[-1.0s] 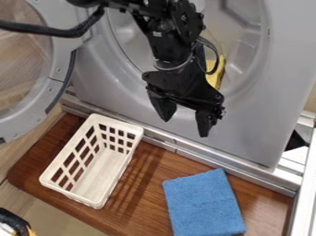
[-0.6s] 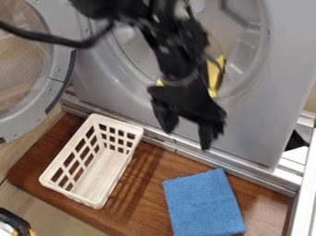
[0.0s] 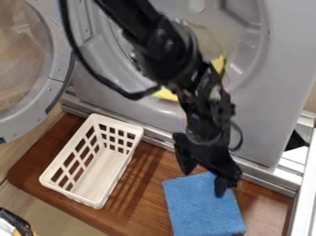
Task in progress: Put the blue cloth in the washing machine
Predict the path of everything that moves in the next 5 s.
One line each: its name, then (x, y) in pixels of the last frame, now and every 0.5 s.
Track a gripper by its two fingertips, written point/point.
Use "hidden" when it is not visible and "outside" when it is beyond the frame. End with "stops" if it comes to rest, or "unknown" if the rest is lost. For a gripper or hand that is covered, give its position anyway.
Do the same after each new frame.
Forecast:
blue cloth: (202, 205) (202, 205) (199, 207) (197, 208) (189, 181) (181, 146) (179, 114) (187, 85) (189, 79) stops
black robot gripper: (187, 174)/(219, 197) (184, 191)/(213, 213) (185, 198)/(205, 213) (187, 205)/(197, 213) (179, 175)/(188, 182) (169, 137)/(179, 143) (166, 103)/(177, 108) (175, 75)/(185, 80) (172, 72)/(191, 78) (166, 76)/(196, 83) (158, 80)/(193, 89)

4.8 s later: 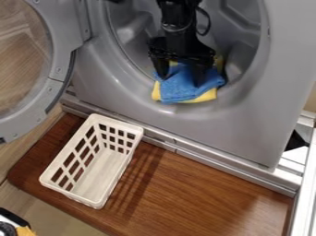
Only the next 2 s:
black robot gripper: (163, 78)/(198, 86) (149, 83)/(186, 93) (141, 86)/(178, 97) stops

